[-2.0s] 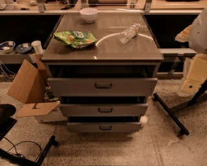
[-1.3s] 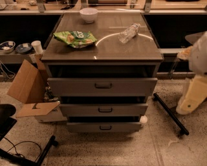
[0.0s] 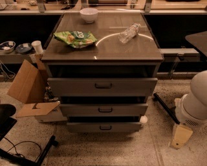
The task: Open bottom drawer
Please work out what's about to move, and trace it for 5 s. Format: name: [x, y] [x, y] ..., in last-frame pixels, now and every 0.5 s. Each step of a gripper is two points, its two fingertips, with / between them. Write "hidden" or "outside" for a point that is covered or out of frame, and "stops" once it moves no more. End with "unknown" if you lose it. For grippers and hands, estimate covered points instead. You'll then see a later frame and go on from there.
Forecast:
robot gripper with yellow fingers: [175, 148]/[172, 146] [166, 151]/[163, 149] [157, 151]/[155, 149] [149, 150]/[148, 148] [146, 150]/[145, 148] [136, 149]/[135, 147] [129, 147]/[128, 145] [127, 145]/[127, 143] [125, 144]/[125, 142] [123, 142]/[130, 136] [121, 137]/[129, 132]

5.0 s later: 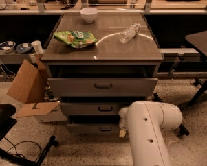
grey bottom drawer: [104, 125] [104, 128] [105, 130] [104, 132] [105, 133] [105, 133] [104, 133] stops
robot gripper with yellow fingers: [121, 137]/[129, 132] [123, 136]/[131, 133] [125, 139]/[132, 136] [125, 143]/[133, 140] [126, 144]/[134, 141] [127, 144]/[135, 141] [127, 145]/[135, 141] [127, 145]/[135, 141] [127, 148]/[134, 146] [126, 153]/[133, 151] [128, 157]/[134, 153]

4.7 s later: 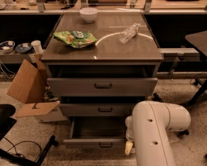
grey bottom drawer: [104, 133] [104, 135] [104, 137] [104, 139] [104, 140] [104, 141] [104, 141] [104, 141] [104, 141] [104, 142] [104, 146]
robot gripper with yellow fingers: [127, 155]/[133, 152] [129, 158]/[135, 154] [131, 158]/[136, 155] [132, 159]/[138, 155] [134, 160]/[139, 157] [134, 161]/[139, 157] [134, 161]/[139, 157] [134, 162]/[139, 158] [133, 164]/[139, 161] outside outside

